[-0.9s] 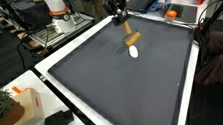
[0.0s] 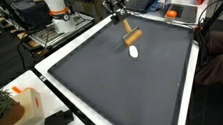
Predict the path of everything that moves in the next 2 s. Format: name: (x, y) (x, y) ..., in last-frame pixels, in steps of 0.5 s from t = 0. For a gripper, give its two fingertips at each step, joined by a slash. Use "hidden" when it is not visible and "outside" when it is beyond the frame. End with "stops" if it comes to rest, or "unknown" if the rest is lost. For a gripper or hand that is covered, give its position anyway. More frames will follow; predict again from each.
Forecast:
wooden dough roller: (131, 33) (131, 31) (130, 33) (139, 17) (139, 17)
gripper: (119, 20)/(125, 15) (119, 17)/(125, 13) (120, 21)/(125, 17) (131, 3)/(135, 0) (132, 2)/outside

